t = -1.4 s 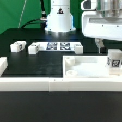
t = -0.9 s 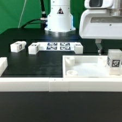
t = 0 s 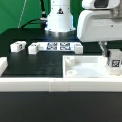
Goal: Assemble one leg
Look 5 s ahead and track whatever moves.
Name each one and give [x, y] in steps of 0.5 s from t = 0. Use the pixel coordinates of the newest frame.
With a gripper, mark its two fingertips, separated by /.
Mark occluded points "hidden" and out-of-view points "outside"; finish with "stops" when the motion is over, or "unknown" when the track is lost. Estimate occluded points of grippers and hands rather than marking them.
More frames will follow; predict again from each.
white table leg with tags: [115, 62] [114, 62] [114, 63] [114, 63] [114, 63] [114, 63] [114, 63] [114, 63] [112, 63] stops
robot gripper: [108, 57]/[121, 54] [107, 56]/[121, 56] [108, 55]/[119, 58] [109, 54]/[117, 59] [108, 53]/[119, 61] [105, 54]/[120, 59] [103, 56]/[121, 58] [100, 57]/[121, 56] [105, 58]/[120, 56] [106, 57]/[119, 57] [106, 55]/[119, 59]

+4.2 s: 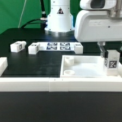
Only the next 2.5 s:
robot gripper: [107, 58]/[120, 56] [106, 56]/[119, 57] [107, 55]/[118, 59] [109, 55]/[117, 60] [111, 54]/[116, 61] [111, 53]/[116, 62]

